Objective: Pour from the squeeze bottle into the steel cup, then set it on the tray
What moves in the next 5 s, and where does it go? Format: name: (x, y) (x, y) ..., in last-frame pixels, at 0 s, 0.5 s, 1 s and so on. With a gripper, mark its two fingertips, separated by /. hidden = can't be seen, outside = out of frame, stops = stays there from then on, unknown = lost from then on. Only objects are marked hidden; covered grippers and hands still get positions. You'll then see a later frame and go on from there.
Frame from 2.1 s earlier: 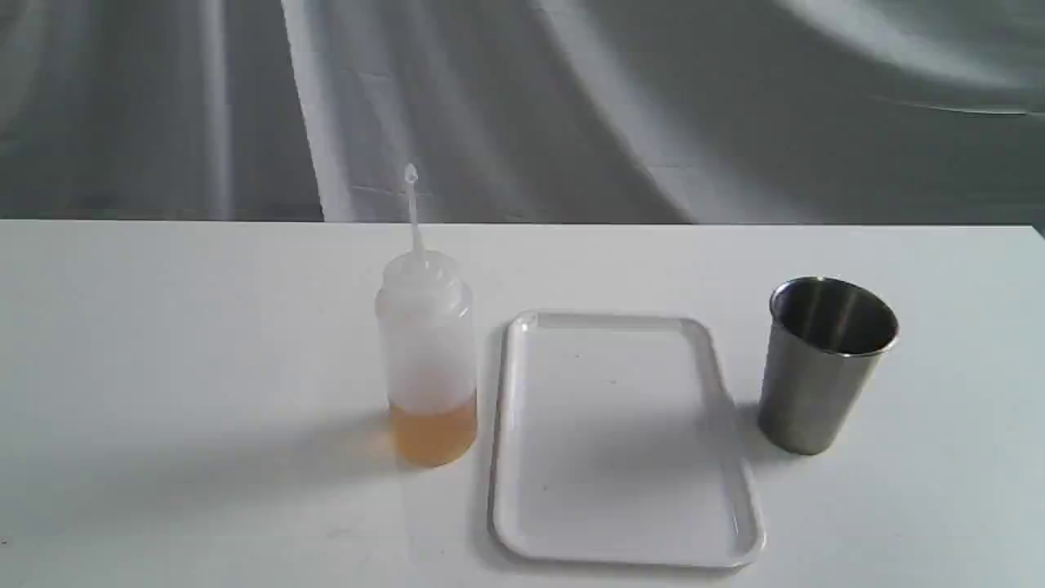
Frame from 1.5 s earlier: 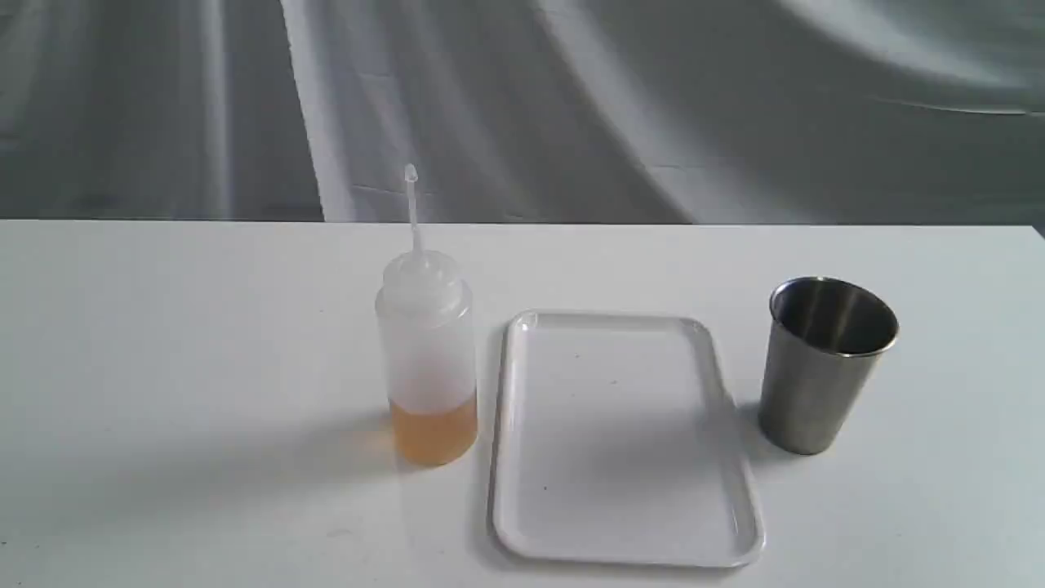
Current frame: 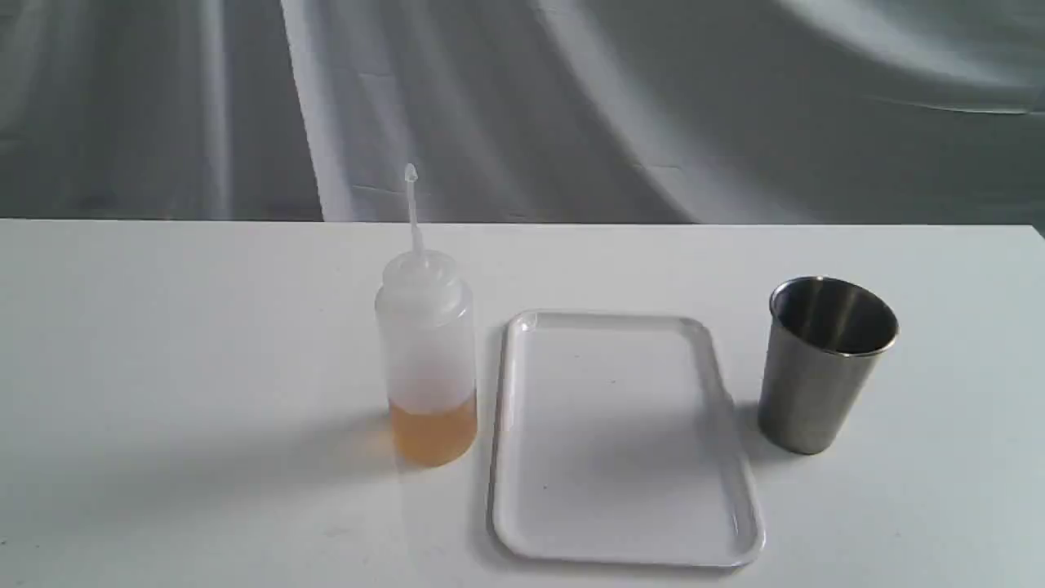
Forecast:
robot's right gripper: outside outside outside outside outside (543, 162)/(543, 162) (543, 269)/(543, 269) (502, 400)/(538, 373) (427, 438)/(542, 349) (388, 435)/(495, 355) (366, 427)/(468, 353)

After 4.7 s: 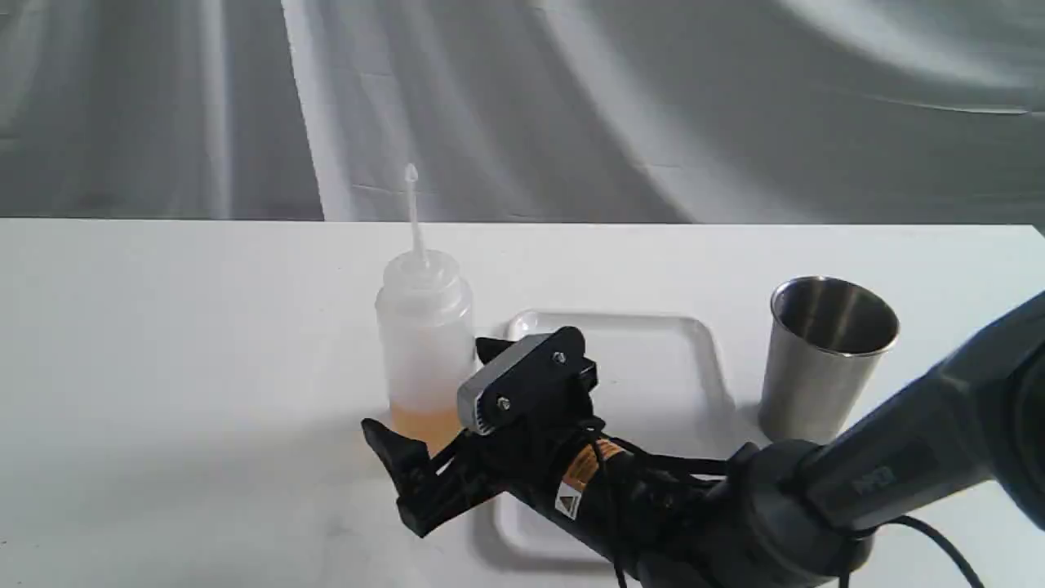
translucent squeeze bottle with amber liquid: (428, 354) (421, 354) (422, 354) (423, 354) (423, 354) (429, 323) (465, 179) (580, 42) (947, 13) (1035, 114) hidden
robot's right gripper: (375, 428)/(480, 351) (360, 423)/(462, 350) (357, 410)/(457, 342) (361, 382)/(462, 320) (366, 373)/(446, 321) (370, 355)/(436, 312) (384, 204)/(466, 163) (495, 61)/(590, 0) (815, 2)/outside (965, 143)/outside outside

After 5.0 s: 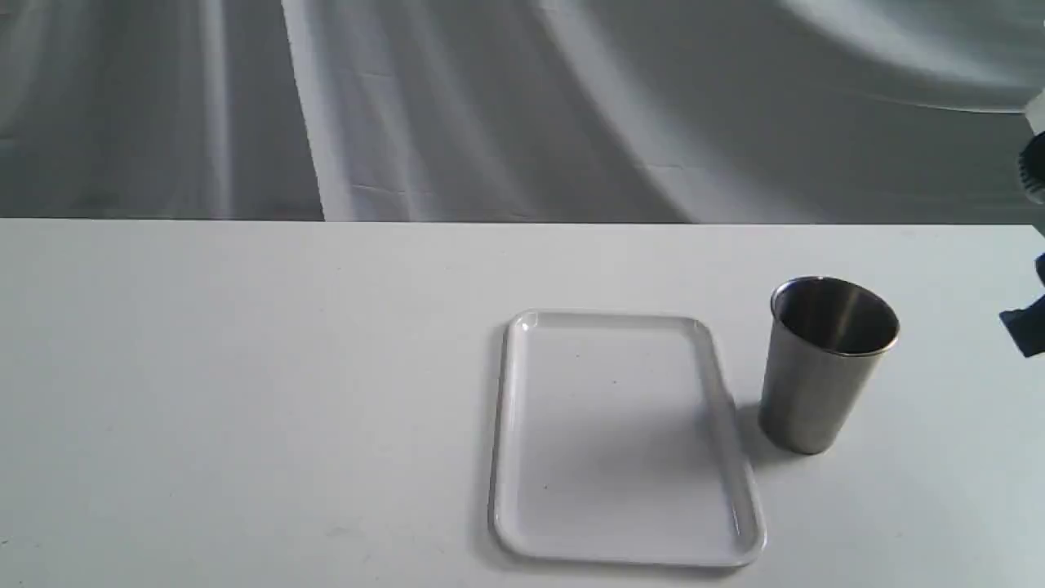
translucent squeeze bottle with amber liquid: hidden (1043, 212) (1042, 212) (1036, 232) (1031, 253) (1028, 274) (1020, 261) (1018, 257) (1019, 264) stops

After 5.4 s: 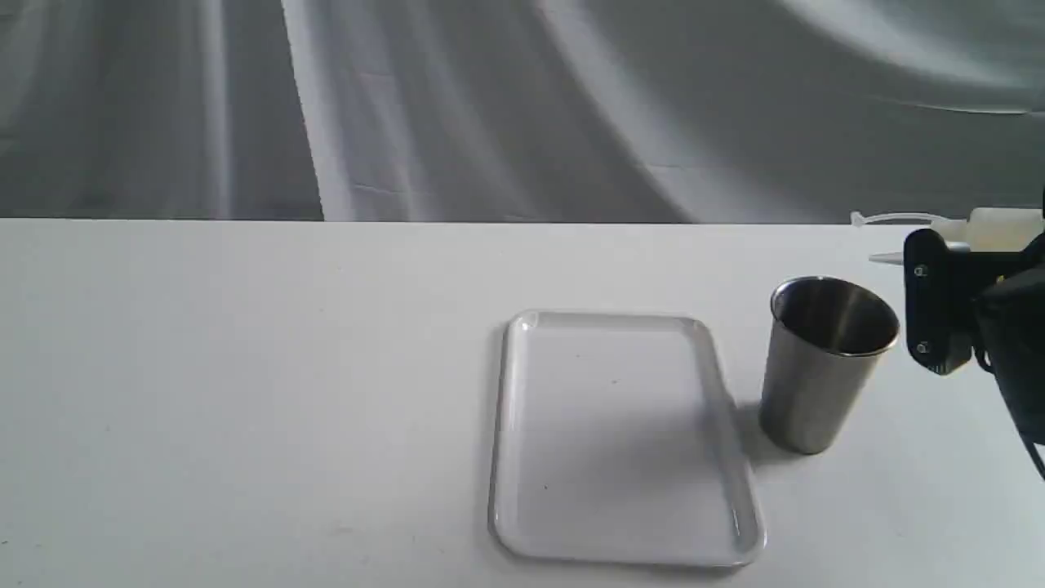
translucent squeeze bottle with amber liquid: (1021, 263) (1025, 283) (1037, 281) hidden hidden (1006, 118) (981, 108) (949, 97) (858, 119) (714, 188) (641, 244)
robot's right gripper: outside outside outside outside outside (969, 125)/outside outside (897, 26)/outside (750, 123)/(861, 80) (605, 209)/(694, 168) (560, 271)/(638, 230)

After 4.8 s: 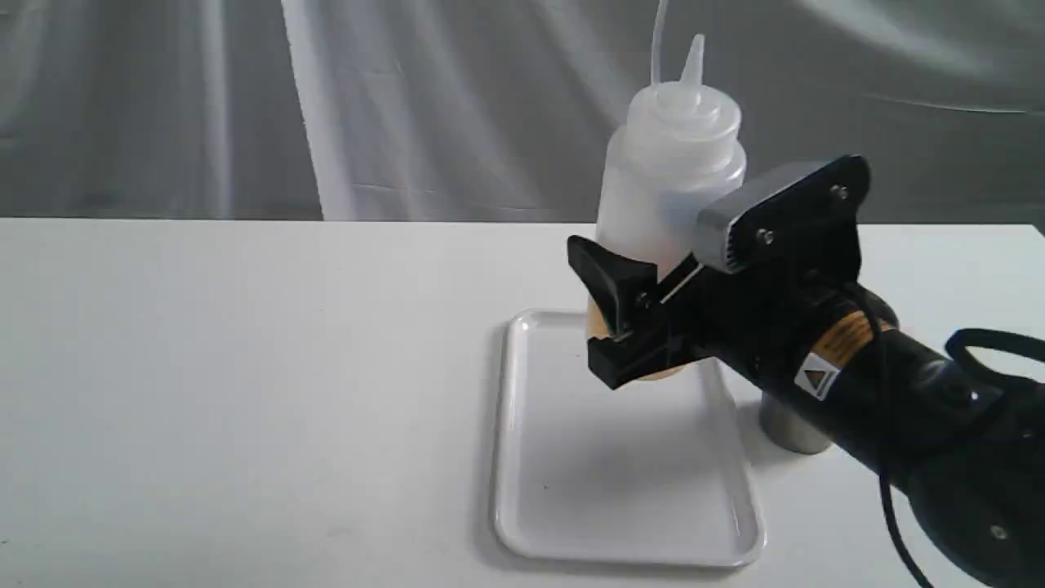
translucent squeeze bottle with amber liquid: (665, 225) (614, 271) (604, 310) (611, 333) (618, 353) stops
robot's right gripper: (579, 245)/(662, 203) (539, 290)/(612, 252) (543, 326)/(612, 288) (550, 340)/(620, 309) (558, 359)/(627, 331) (561, 361)/(630, 334) (561, 360)/(630, 334) (557, 361)/(633, 334) (542, 366)/(647, 330) (542, 354)/(650, 321) (545, 345)/(656, 304)

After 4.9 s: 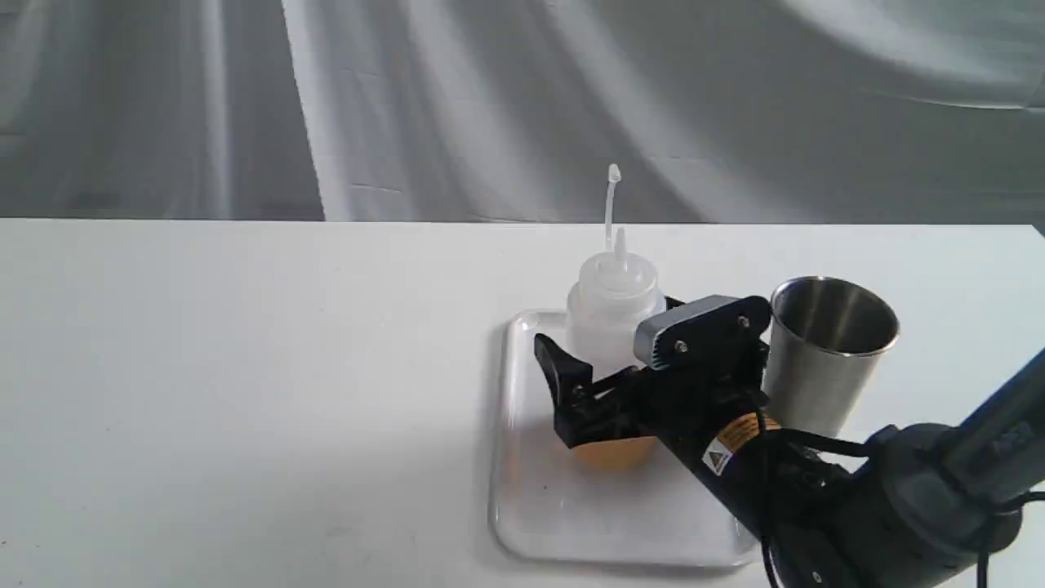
robot's right gripper: (544, 345)/(654, 306) (553, 364)/(666, 315) (589, 354)/(711, 301) (640, 306)/(780, 245) (760, 282)/(896, 211) (1027, 278)/(1034, 274) outside outside outside outside outside

